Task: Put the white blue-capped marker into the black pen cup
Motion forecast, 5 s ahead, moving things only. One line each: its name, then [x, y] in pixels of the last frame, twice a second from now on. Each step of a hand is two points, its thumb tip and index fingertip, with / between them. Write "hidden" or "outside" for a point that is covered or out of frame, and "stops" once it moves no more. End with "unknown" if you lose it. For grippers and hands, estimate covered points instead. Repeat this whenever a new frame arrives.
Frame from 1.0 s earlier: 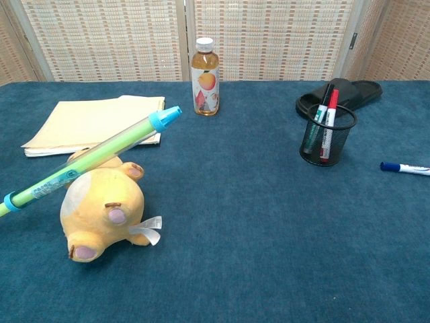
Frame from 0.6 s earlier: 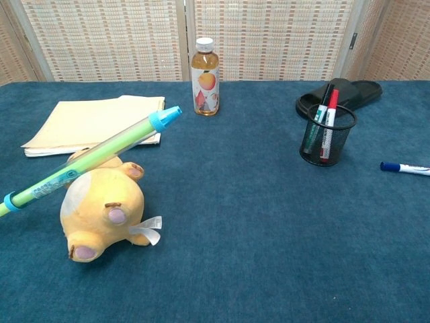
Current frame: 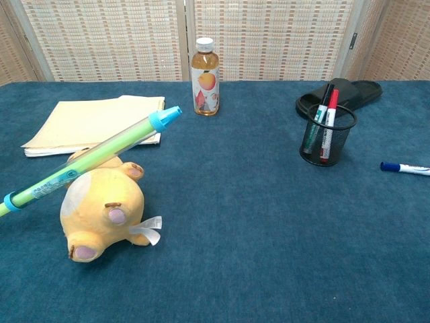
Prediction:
white blue-capped marker: [417, 170] [417, 170] [417, 170] [417, 170] [417, 170] [418, 172] [416, 177] [413, 170] [420, 143] [400, 112] [383, 91]

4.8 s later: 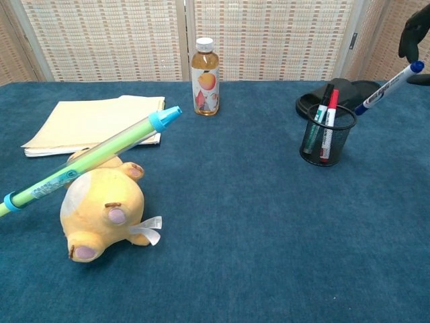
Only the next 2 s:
white blue-capped marker: [390, 87] [373, 95] [362, 105] [350, 118] [336, 128]
right robot hand: [408, 79]/[413, 63] [390, 88]/[394, 72] [382, 98]/[384, 83] [391, 105]/[384, 73] [400, 103]/[378, 45]

